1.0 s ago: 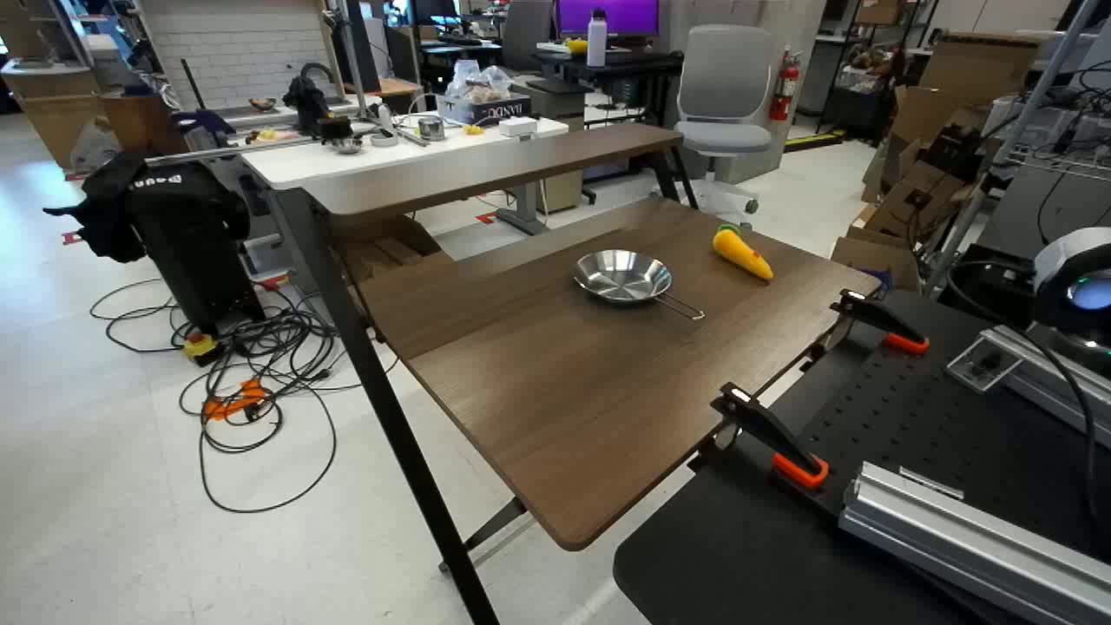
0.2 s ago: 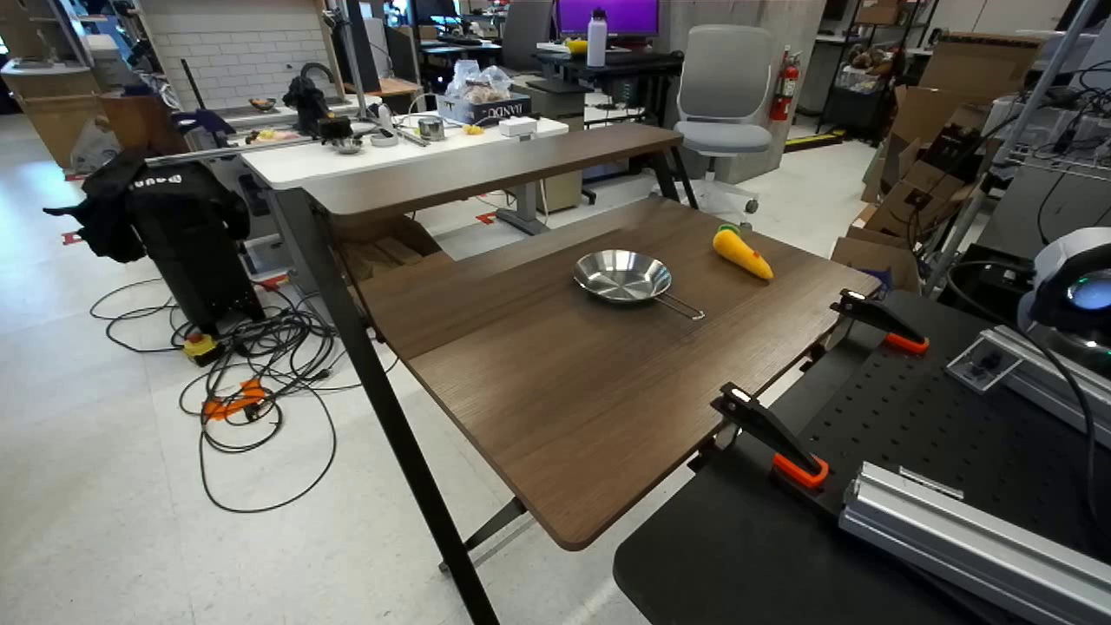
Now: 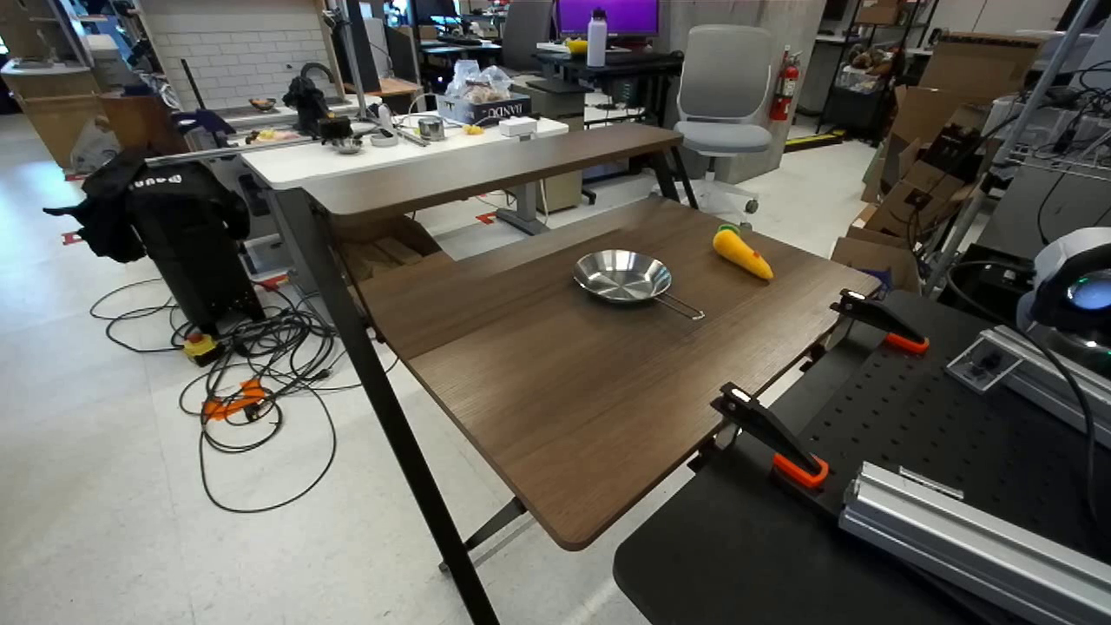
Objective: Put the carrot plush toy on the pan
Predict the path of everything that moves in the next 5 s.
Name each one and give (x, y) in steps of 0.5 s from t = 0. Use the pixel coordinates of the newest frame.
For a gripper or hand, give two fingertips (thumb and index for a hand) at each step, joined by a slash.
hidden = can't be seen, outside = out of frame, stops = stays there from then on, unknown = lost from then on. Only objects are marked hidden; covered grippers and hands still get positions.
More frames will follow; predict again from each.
orange carrot plush toy: (741, 254) (741, 254) (741, 254) (741, 254) (741, 254) (741, 254) (741, 254) (741, 255) (742, 253) (735, 237) (715, 209)
human hand: outside outside (1069, 64)/(1054, 92) (1038, 98)/(1021, 126) (1011, 125)/(995, 149) (985, 151)/(972, 173) (971, 168)/(960, 188) (966, 176)/(955, 195) (976, 168)/(965, 188) (1008, 132)/(994, 154) (1037, 95)/(1021, 121)
gripper: outside (893, 53)/(846, 63) (865, 103)/(820, 118) (836, 136)/(797, 154) (824, 164)/(788, 183) (797, 192)/(763, 211) (779, 222)/(747, 242) (769, 240)/(738, 260) (754, 257)/(740, 267) (741, 251)/(737, 254) (718, 217)/(715, 219)

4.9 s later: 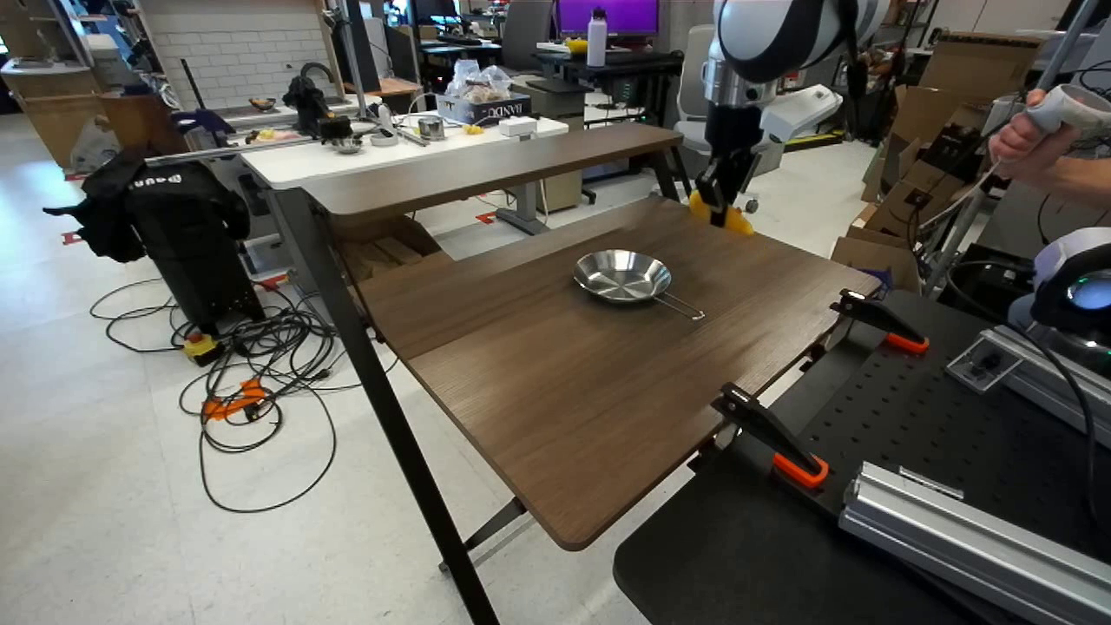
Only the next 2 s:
orange carrot plush toy: (720, 212) (682, 192) (658, 205) (644, 240) (630, 276)
human hand: (1035, 95)/(1019, 121) (1050, 94)/(1035, 121) (1028, 116)/(1012, 144) (1044, 102)/(1029, 131) (1061, 89)/(1045, 118)
gripper: (722, 221)/(719, 224) (684, 202)/(681, 205) (659, 217)/(656, 220) (652, 229)/(642, 241) (661, 218)/(637, 247)

